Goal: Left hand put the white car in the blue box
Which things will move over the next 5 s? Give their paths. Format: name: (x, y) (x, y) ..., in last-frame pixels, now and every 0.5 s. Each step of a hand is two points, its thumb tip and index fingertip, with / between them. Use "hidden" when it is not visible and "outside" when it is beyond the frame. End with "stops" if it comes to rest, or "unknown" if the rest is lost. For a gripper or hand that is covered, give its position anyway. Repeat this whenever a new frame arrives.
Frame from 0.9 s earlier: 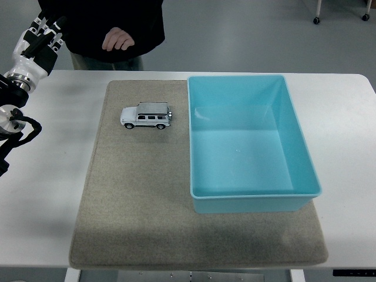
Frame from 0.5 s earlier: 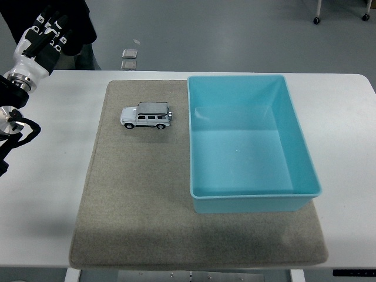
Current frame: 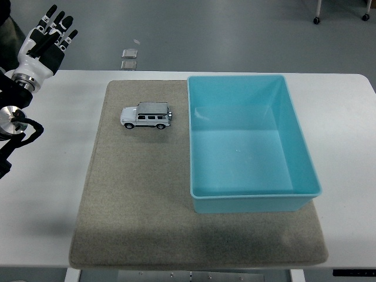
white toy car: (147, 116) (147, 116) (147, 116) (147, 116) (147, 116) (147, 116) (147, 116) (147, 116) (146, 116) (145, 112) (146, 76)
black and white robot hand: (70, 18)/(55, 6) (73, 17)/(58, 4) (75, 15)/(60, 2) (95, 24)/(82, 0) (131, 58)/(124, 15) (133, 106)/(147, 61) (145, 129)/(160, 90) (148, 129)/(163, 97) (149, 127)/(162, 104) (149, 120)/(161, 101) (150, 85)/(162, 65)

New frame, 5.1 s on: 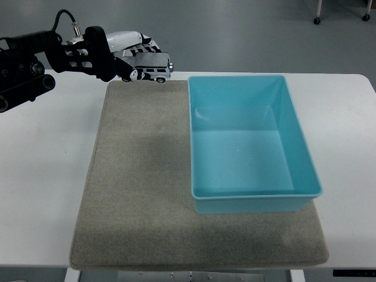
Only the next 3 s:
white toy car: (146, 68) (226, 93) (233, 162) (237, 166) stops
black and white robot hand: (150, 76)/(163, 56) (229, 106)/(249, 82) (233, 172)/(254, 157) (229, 178)/(268, 148) (246, 124)/(280, 70) (185, 23)/(175, 11) (124, 0)/(100, 0)

